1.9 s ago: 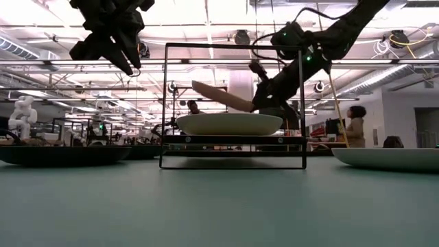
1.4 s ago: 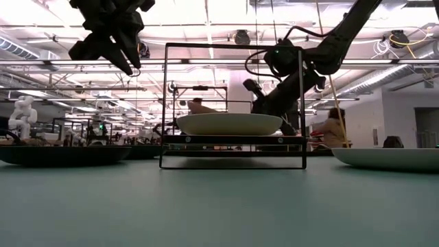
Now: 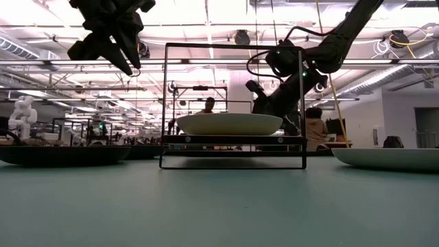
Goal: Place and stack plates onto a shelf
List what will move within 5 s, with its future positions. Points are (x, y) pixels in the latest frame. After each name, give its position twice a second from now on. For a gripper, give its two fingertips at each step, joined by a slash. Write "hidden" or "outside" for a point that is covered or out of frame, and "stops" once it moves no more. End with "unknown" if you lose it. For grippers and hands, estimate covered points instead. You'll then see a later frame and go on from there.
robot's left gripper: (131, 75)/(139, 69) (132, 75)/(139, 69) (130, 75)/(138, 68) (98, 82)/(107, 75) (66, 81)/(85, 63) (3, 90)/(22, 83) (52, 103)/(66, 101) (67, 116)/(84, 114) (70, 138)/(85, 137) (54, 154)/(69, 155) (54, 157)/(56, 157)
robot's right gripper: (251, 126)/(255, 131) (256, 117)/(260, 122) (260, 97)/(264, 102) (288, 59)/(292, 65) (291, 49)/(295, 56) stops

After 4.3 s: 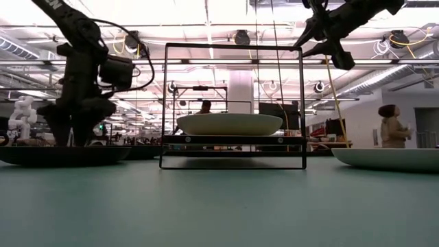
black plate: (62, 156) (63, 156) (89, 152) (89, 135) (110, 101) (144, 64) (178, 41) (199, 36) (217, 38) (225, 60) (230, 86)
robot's left gripper: (62, 150)/(78, 150) (53, 157)/(60, 158) (65, 148)/(65, 148) (54, 132)/(55, 132) (80, 101)/(80, 101) (113, 78)/(113, 77) (151, 60)/(151, 59) (172, 62)/(172, 61) (182, 68)/(183, 68) (189, 88)/(190, 87) (189, 107)/(189, 106)
robot's right gripper: (291, 50)/(295, 57) (290, 49)/(294, 56) (290, 49)/(293, 56) (290, 49)/(293, 56) (290, 49)/(294, 56) (290, 49)/(294, 56) (290, 49)/(294, 56) (290, 49)/(294, 56) (295, 40)/(298, 47) (298, 34)/(301, 41) (299, 33)/(301, 41)

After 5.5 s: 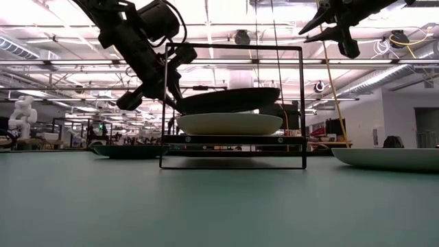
black plate: (228, 101) (229, 107) (228, 117) (229, 118) (229, 119) (229, 119) (230, 119) (231, 119) stops
robot's left gripper: (183, 112)/(185, 110) (183, 112)/(185, 110) (177, 117)/(184, 111) (178, 115)/(187, 108) (178, 105)/(186, 97) (180, 110)/(180, 109) (179, 112)/(179, 112) (178, 118)/(178, 118) (171, 117)/(171, 117) (138, 111)/(138, 111) (120, 99)/(120, 99)
robot's right gripper: (300, 35)/(303, 42) (300, 36)/(303, 43) (300, 37)/(303, 44) (300, 37)/(303, 44) (300, 37)/(303, 44) (300, 37)/(303, 44) (300, 37)/(303, 44) (300, 37)/(303, 44) (300, 36)/(303, 43) (316, 56)/(321, 62) (353, 84)/(359, 88)

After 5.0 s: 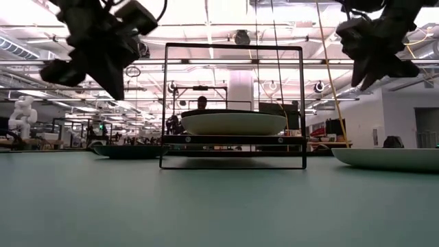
white plate: (405, 159) (405, 159) (405, 159) (405, 159) (377, 157) (374, 147) (377, 124) (380, 82) (363, 49) (275, 41) (240, 52)
robot's left gripper: (120, 99)/(120, 99) (109, 90)/(109, 90) (119, 92)/(119, 92) (123, 93)/(123, 93) (130, 95)/(130, 95) (130, 98)/(130, 98) (123, 102)/(123, 102) (125, 101)/(125, 101) (126, 101)/(126, 101) (124, 104)/(124, 104) (121, 105)/(121, 105)
robot's right gripper: (353, 84)/(359, 88) (378, 103)/(390, 110) (392, 128)/(410, 135) (414, 152)/(429, 156) (411, 152)/(412, 152) (398, 139)/(399, 140) (406, 118)/(407, 118) (424, 84)/(425, 84) (396, 53)/(396, 53) (302, 53)/(302, 53) (266, 67)/(266, 67)

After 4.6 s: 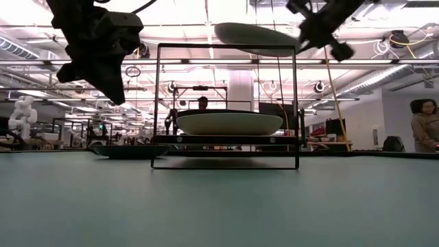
white plate: (258, 40) (236, 55) (222, 78) (218, 99) (219, 110) hidden hidden hidden hidden hidden hidden
robot's left gripper: (123, 104)/(123, 104) (121, 105)/(121, 105) (121, 105)/(121, 105) (120, 106)/(120, 106) (121, 105)/(121, 105) (120, 105)/(120, 105) (114, 106)/(114, 106) (109, 106)/(109, 106) stops
robot's right gripper: (291, 56)/(291, 56) (263, 70)/(263, 71) (249, 94)/(249, 94) (248, 111)/(248, 111) (252, 121)/(253, 121) (254, 122)/(257, 125) (256, 111)/(262, 116) (260, 112)/(260, 113) (258, 118)/(258, 118) stops

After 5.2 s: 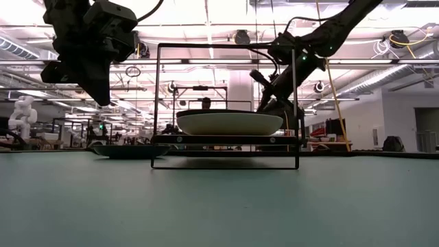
robot's left gripper: (106, 105)/(106, 105) (107, 106)/(107, 106) (63, 108)/(64, 106) (26, 129)/(22, 124) outside outside outside outside (23, 32)/(22, 30) outside (174, 1)/outside
robot's right gripper: (258, 116)/(258, 116) (255, 117)/(255, 117) (258, 79)/(258, 79) (271, 54)/(271, 54) (271, 50)/(271, 50) (271, 50)/(271, 50) (271, 49)/(271, 49) (271, 49)/(271, 49) (271, 49)/(271, 49) (286, 40)/(286, 40) (298, 27)/(298, 27)

